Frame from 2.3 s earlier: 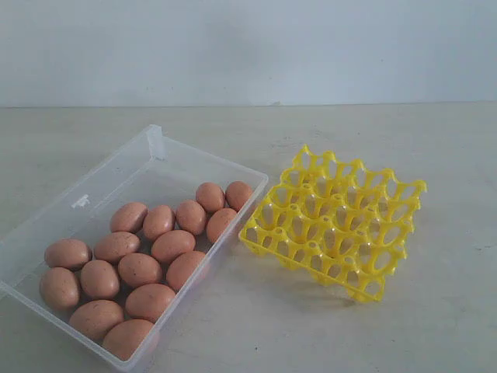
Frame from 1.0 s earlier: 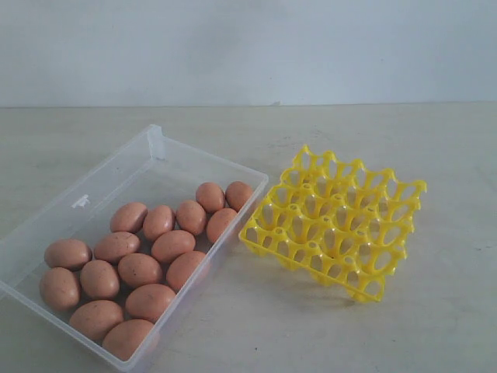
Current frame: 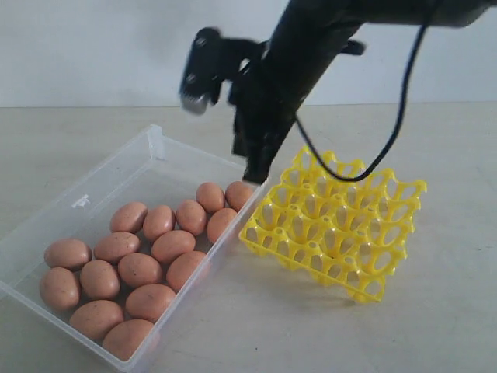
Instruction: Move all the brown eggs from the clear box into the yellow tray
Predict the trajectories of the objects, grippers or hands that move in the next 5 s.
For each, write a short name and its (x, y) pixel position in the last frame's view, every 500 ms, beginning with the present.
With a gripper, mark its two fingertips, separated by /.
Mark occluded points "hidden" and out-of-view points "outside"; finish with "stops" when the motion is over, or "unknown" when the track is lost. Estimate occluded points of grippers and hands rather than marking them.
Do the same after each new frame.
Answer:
brown egg: (173, 246) (173, 246) hidden hidden (176, 191) (283, 81) (293, 106) (303, 130) (306, 143) (307, 151) (310, 156)
brown egg: (129, 218) (129, 218) (127, 218) (117, 223) (105, 228) stops
brown egg: (158, 223) (158, 223) (157, 222) (152, 216) (147, 209) (158, 213) (161, 213) (165, 212) stops
robot's right gripper: (243, 150)/(243, 150) (160, 242)/(161, 201) (160, 261)/(164, 222) (159, 262)/(165, 225) (131, 207)/(149, 177) (324, 47)/(364, 52) (327, 98)/(339, 97) (293, 127)/(311, 118) (292, 142)/(308, 132) (295, 144)/(312, 133) (296, 139)/(314, 129)

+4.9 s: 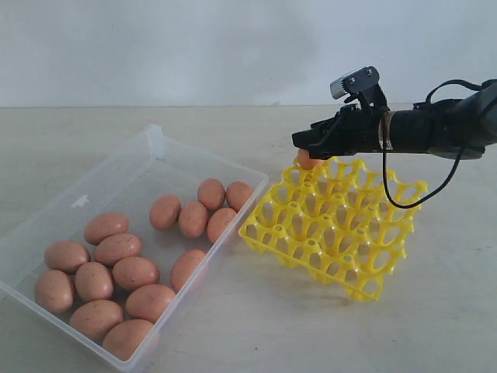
brown egg: (117, 249) (117, 249) (117, 249) hidden hidden hidden hidden (120, 249) (122, 176) hidden (422, 24)
brown egg: (136, 273) (136, 273) (136, 273) (136, 273) (136, 273) (139, 271) (145, 270) (150, 271) (132, 260) (125, 260) (124, 263)
robot's right gripper: (296, 139)/(314, 129) (273, 94)/(287, 86) (198, 135)/(198, 135) (121, 261)/(122, 259) (117, 273)/(146, 224) (116, 282)/(146, 236) (119, 287)/(151, 245) (128, 284)/(156, 258) (129, 207)/(158, 181) (147, 49)/(193, 41) (482, 4)/outside

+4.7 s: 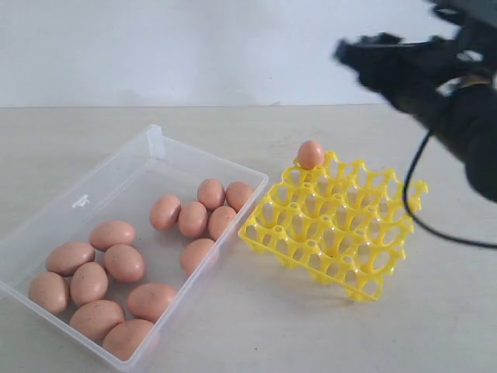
brown egg: hidden (422, 24) (365, 127) (345, 140) (339, 153) (337, 162) (337, 164) hidden (338, 164) stops
robot's right gripper: (359, 42)/(396, 55) outside/(427, 4) (347, 111)/(360, 115) (323, 138)/(340, 129) (323, 153)/(341, 144) (316, 148)/(338, 136) (324, 65)/(324, 64) (133, 162)/(133, 162) (244, 121)/(244, 121) (149, 221)/(149, 221) (124, 262)/(149, 235)

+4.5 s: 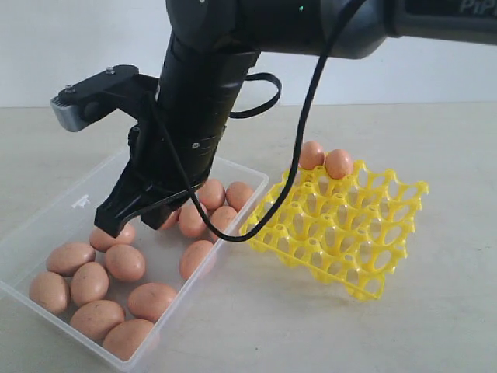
brown egg: (112, 235) hidden hidden (111, 237) (114, 240) (116, 211) (116, 157) (196, 90) (415, 101) (400, 127) (385, 151)
brown egg: (70, 259) (70, 259) (70, 259) (69, 259) (71, 261) (73, 261) (76, 258) (96, 249) (136, 236) (140, 236) (144, 236)
brown egg: (124, 263) (124, 263) (124, 263) (129, 262) (140, 262) (141, 260) (133, 256) (132, 256) (162, 257) stops
robot's right gripper: (149, 221)/(149, 221) (124, 262)/(149, 235) (112, 259)/(146, 224) (94, 265)/(132, 228) (120, 268)/(145, 241) (110, 248)/(137, 222) (85, 159)/(122, 152) (183, 69)/(213, 82) (413, 82)/(424, 94) (365, 131)/(382, 129) (375, 140)/(397, 136)

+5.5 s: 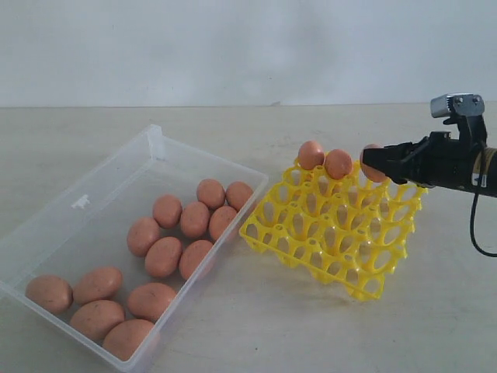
brown egg: (375, 163) (378, 156) (375, 154) (364, 162) (365, 173) (367, 173) (367, 173) (367, 173) hidden hidden (367, 173)
brown egg: (144, 236) (144, 236) (144, 236) (144, 236) (144, 236) (144, 236) (144, 236) (144, 236) (143, 236) (128, 190) (132, 108)
robot's right gripper: (367, 155)/(387, 152) (372, 145)/(393, 140) (371, 144)/(392, 140) (356, 156)/(377, 149) (352, 161)/(379, 151) (251, 61)/(254, 60) (156, 194)/(157, 194) (105, 203)/(148, 190) (123, 243)/(163, 234) (122, 239)/(157, 232) outside

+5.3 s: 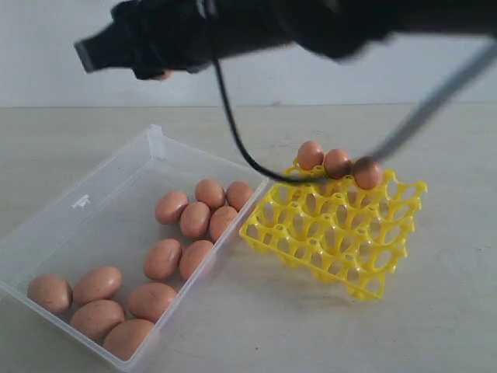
brown egg: (158, 63) hidden (420, 150) (413, 170) (411, 168) (409, 167) (406, 168) (406, 168) (406, 172) (401, 185) (403, 184)
robot's right gripper: (116, 46)/(162, 32) outside (398, 152)/(415, 154) (392, 170)/(413, 163) (394, 162)/(417, 155) (391, 173)/(413, 167) (389, 164)/(411, 158) (389, 164)/(411, 158) (390, 165)/(412, 160) (385, 165)/(417, 159) (398, 58)/(402, 57)

